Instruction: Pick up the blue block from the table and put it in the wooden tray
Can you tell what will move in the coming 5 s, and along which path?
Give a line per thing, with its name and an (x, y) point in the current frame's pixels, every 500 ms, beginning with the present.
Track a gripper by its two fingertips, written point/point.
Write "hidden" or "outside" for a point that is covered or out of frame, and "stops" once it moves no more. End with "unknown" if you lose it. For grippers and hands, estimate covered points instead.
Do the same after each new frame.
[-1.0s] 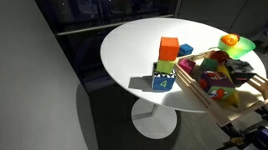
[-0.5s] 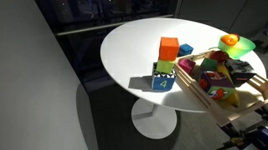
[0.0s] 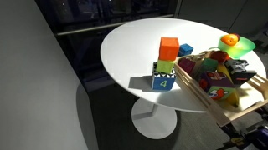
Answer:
gripper: outside outside/(254, 6) (243, 10)/(224, 11) (221, 19)/(204, 22) (208, 30)/(192, 34) (207, 34)/(191, 37) (205, 37)/(190, 41) (197, 44)/(182, 47) (192, 46)/(178, 49) (187, 48)/(179, 50) (189, 44)/(181, 46)

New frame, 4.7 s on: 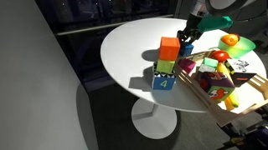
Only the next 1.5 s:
blue block: (186, 50) (191, 46) (199, 48) (207, 50)
gripper: (188, 46)/(179, 48) (193, 43)/(184, 45) (205, 42)/(196, 44) (220, 44)/(208, 49)

